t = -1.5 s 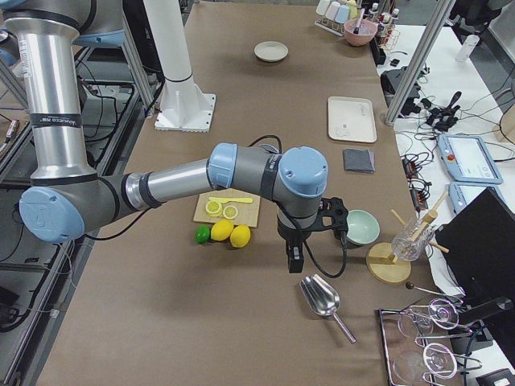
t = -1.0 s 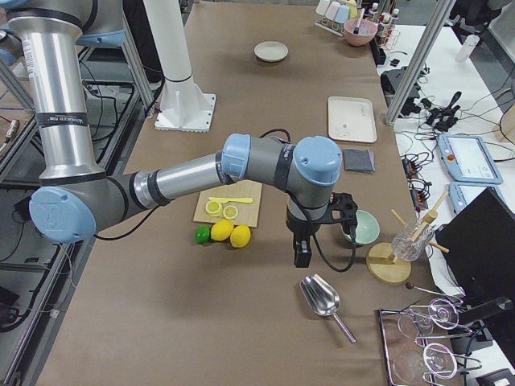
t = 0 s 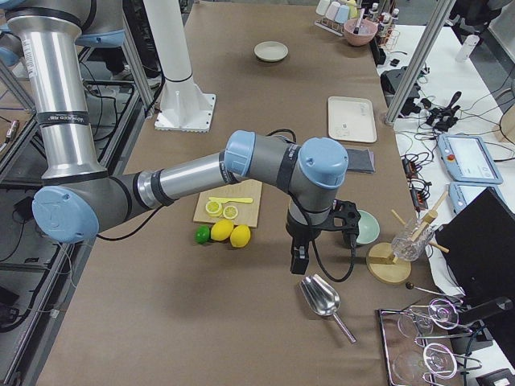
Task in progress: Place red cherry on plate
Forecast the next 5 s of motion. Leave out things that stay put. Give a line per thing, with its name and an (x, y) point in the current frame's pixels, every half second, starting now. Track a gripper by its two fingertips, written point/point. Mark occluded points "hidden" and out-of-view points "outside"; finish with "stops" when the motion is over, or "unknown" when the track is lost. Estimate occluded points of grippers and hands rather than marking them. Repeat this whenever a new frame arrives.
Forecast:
robot's left gripper: outside outside (299, 5)/(295, 6) (298, 13)/(294, 14) (297, 22)/(293, 23) (296, 26)/(292, 28) (293, 30)/(288, 32) (287, 33)/(282, 35) (285, 37)/(280, 38) (281, 41)/(276, 43) (279, 44)/(275, 45)
robot's right gripper: (295, 237)/(295, 270) (283, 253)/(283, 287) (282, 257)/(283, 291) (282, 258)/(282, 292) (282, 261)/(282, 295) (282, 261)/(282, 295) (282, 262)/(282, 296) (282, 261)/(282, 296) (282, 261)/(282, 296) (285, 260)/(286, 294) (287, 259)/(288, 294)

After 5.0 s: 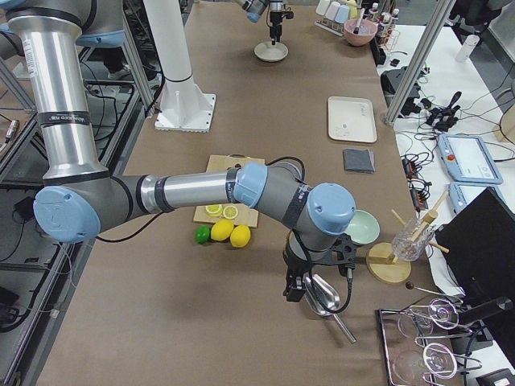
round cream plate: (271, 51) (270, 52) (269, 52) (273, 61) (278, 71) (280, 83) (276, 97) (271, 108) (269, 111) stops
robot's left gripper: (279, 44)/(275, 45) (277, 45)/(276, 45) (277, 45)/(277, 45) (280, 49)/(280, 49) (286, 58)/(286, 58) (285, 77)/(285, 78) (280, 91)/(280, 91) (275, 98)/(275, 98) (273, 101)/(273, 101) (275, 96)/(272, 100) (288, 76)/(285, 79)

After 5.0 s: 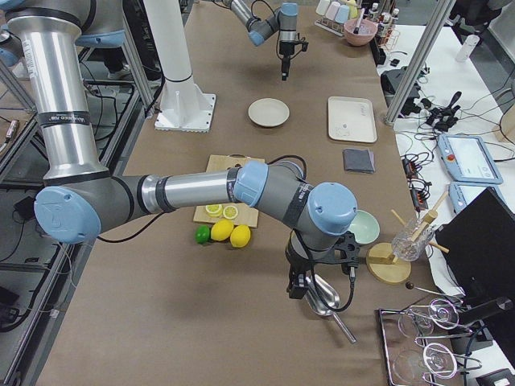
robot's left gripper: (287, 77)/(284, 81) (296, 49)/(292, 52) (298, 27)/(295, 28) (297, 20)/(293, 20) (297, 20)/(294, 20) (300, 20)/(296, 20) stops
robot's right gripper: (291, 255)/(291, 290) (299, 240)/(299, 275) (305, 210)/(306, 241) (296, 174)/(296, 200) (281, 144)/(283, 167) (262, 126)/(267, 146) (246, 123)/(250, 139) (244, 134)/(249, 149) (246, 145)/(249, 160) (237, 150)/(241, 164) (234, 158)/(237, 172)

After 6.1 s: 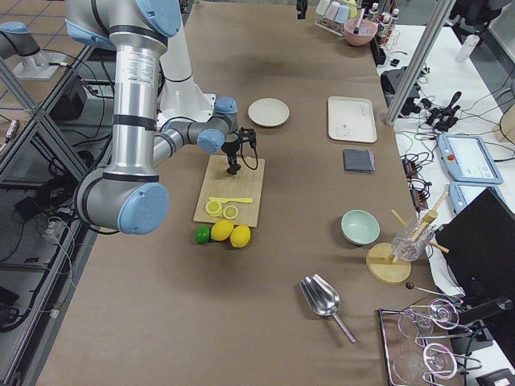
pair of dark red cherries: (234, 169) (234, 166) (235, 162) (247, 149) (259, 131) (270, 109) (272, 104) (270, 104) (268, 105) (265, 111) (263, 113)
robot's right gripper: (233, 164)/(234, 175) (232, 168)/(232, 171) (233, 161)/(233, 163) (244, 147)/(244, 149) (263, 131)/(263, 133) (272, 104)/(272, 106) (266, 95)/(266, 97) (268, 98)/(268, 99) (266, 104)/(266, 105) (264, 110)/(264, 111) (267, 106)/(266, 113)

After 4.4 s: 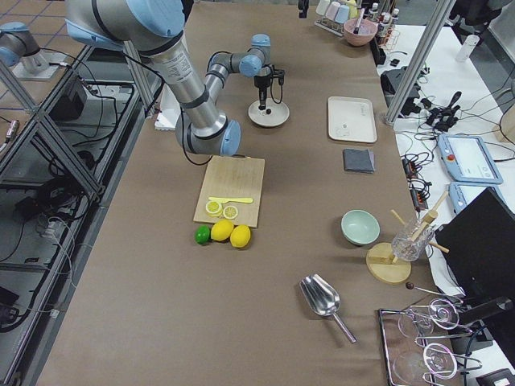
robot's left gripper: (306, 18)/(302, 19) (306, 18)/(302, 19) (306, 18)/(302, 19) (306, 19)/(303, 20) (306, 20)/(303, 20) (305, 18)/(304, 19) (308, 15)/(307, 19) (306, 12)/(305, 16) (301, 7)/(300, 11) (296, 4)/(295, 9) outside/(286, 3)
robot's right gripper: (264, 109)/(264, 110) (266, 108)/(266, 114) (271, 90)/(269, 102) (270, 97)/(268, 111) (282, 136)/(283, 152) (300, 175)/(305, 196) (294, 196)/(299, 220) (287, 217)/(295, 243) (285, 224)/(293, 251) (279, 232)/(288, 259) (269, 233)/(277, 261)

